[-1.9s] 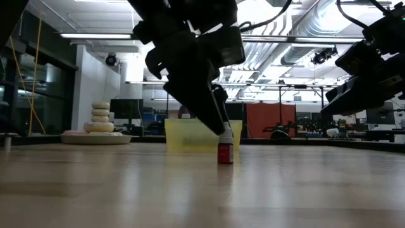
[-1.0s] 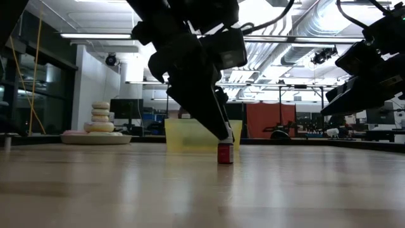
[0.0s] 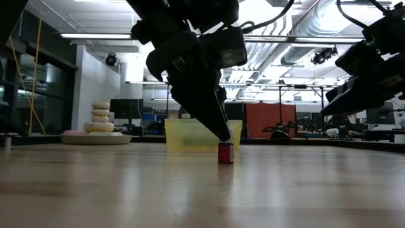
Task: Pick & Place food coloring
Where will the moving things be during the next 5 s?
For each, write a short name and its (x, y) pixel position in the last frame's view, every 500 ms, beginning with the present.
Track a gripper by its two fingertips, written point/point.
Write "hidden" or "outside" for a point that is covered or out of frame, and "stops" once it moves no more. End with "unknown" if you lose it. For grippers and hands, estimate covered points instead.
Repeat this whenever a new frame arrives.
red food coloring bottle: (226, 144) (213, 105) (161, 47) (166, 51) (188, 70) (209, 90) (225, 112) (227, 127) hidden hidden hidden
left gripper: (227, 140)/(231, 140) (214, 100)/(218, 99) (160, 42)/(165, 42) (165, 46)/(169, 46) (187, 67)/(191, 67) (209, 88)/(212, 87) (225, 111)/(228, 110) (226, 126)/(229, 126) (226, 130)/(229, 129) (223, 134)/(228, 133) (220, 137)/(227, 136)

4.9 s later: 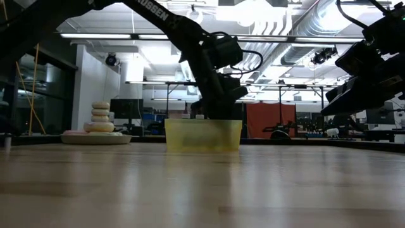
left gripper: (220, 137)/(227, 136) (218, 137)/(228, 136) (221, 121)/(230, 119) (224, 104)/(231, 102) (206, 85)/(217, 79) (173, 64)/(191, 53) (140, 44)/(166, 26) (136, 41)/(142, 28) (124, 35)/(116, 26) (103, 30)/(94, 20) (99, 33)/(92, 23)

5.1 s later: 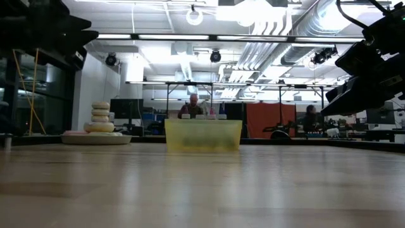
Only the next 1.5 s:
left gripper: (99, 34)/(92, 24) (100, 46)/(92, 35) (103, 51)/(96, 41) (106, 56)/(99, 47)

